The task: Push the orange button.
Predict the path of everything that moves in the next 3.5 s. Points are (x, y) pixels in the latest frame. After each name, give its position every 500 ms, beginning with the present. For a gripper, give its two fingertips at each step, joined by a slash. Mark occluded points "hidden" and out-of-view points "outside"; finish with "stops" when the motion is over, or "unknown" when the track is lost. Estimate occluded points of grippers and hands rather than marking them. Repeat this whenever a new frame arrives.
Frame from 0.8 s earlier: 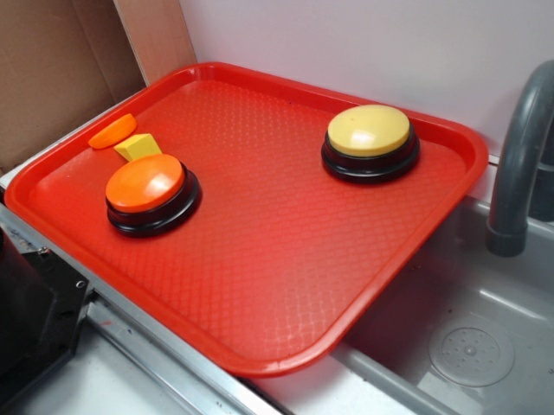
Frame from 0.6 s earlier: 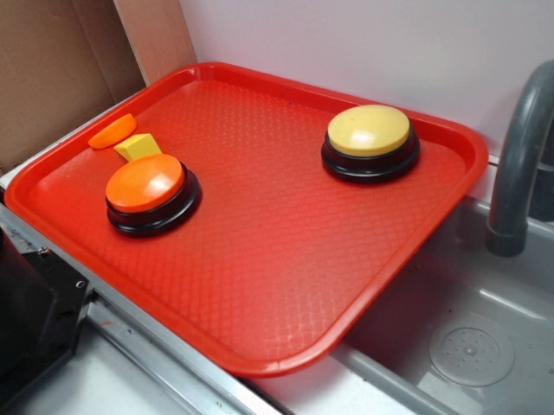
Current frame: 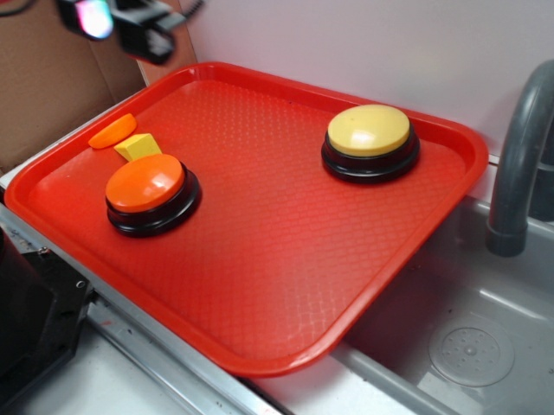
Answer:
robot's right gripper: (101, 44)/(151, 63) (205, 80)/(251, 101) (136, 77)/(180, 99) (103, 117)/(149, 139) (140, 159)/(182, 179) (121, 146)/(164, 166) (95, 89)/(140, 107) (73, 65)/(121, 82)

